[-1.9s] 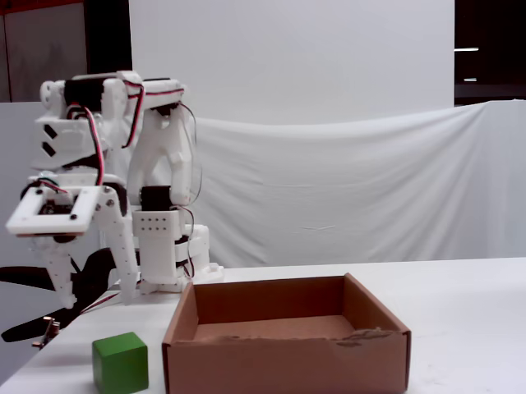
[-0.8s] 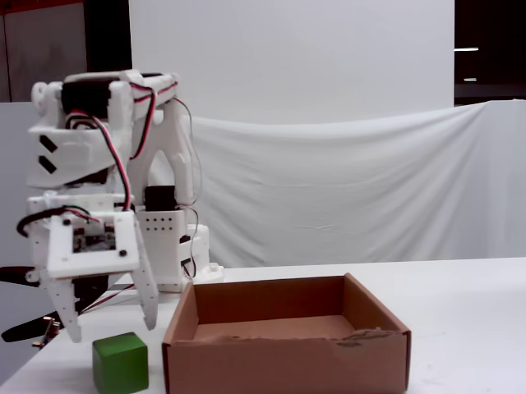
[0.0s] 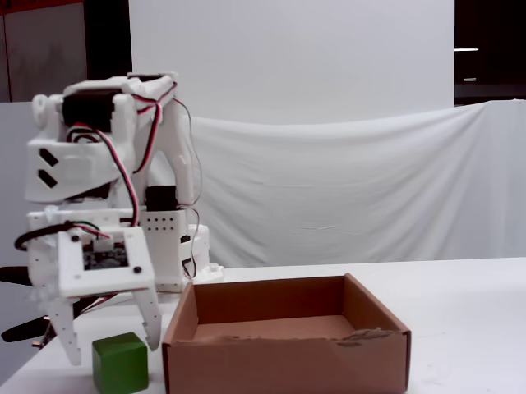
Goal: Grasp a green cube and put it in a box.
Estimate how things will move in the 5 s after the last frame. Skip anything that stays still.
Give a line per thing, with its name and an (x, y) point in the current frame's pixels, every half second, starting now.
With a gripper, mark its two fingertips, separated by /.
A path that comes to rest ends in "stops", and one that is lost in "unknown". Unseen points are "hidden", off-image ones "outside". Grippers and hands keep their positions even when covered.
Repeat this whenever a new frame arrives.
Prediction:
green cube: (120, 364) (120, 364) (123, 364) (123, 363) (152, 341) (188, 314) (224, 287) (234, 289) (236, 299) (238, 308) (239, 312)
white robot gripper: (76, 364)/(154, 350) (90, 384)/(167, 367) (95, 387)/(152, 377) (95, 385)/(151, 375) (127, 361)/(176, 351) (166, 333)/(209, 322) (206, 304)/(241, 292) (216, 307)/(250, 293) (219, 317)/(252, 302) (221, 326)/(255, 310) (223, 330)/(257, 313)

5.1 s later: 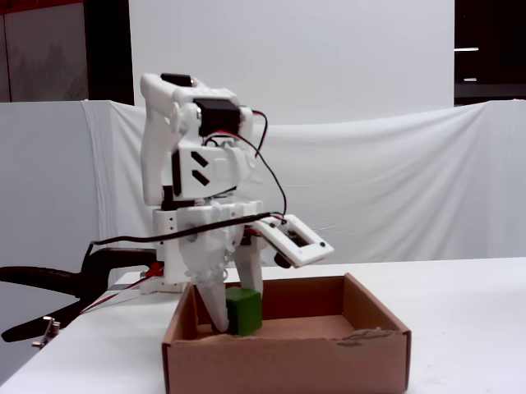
green cube: (239, 312) (234, 323) stops
white robot gripper: (224, 331)/(257, 314) (221, 323)/(256, 308) (147, 271)/(202, 265) (116, 287)/(158, 288) (115, 305)/(155, 306) stops

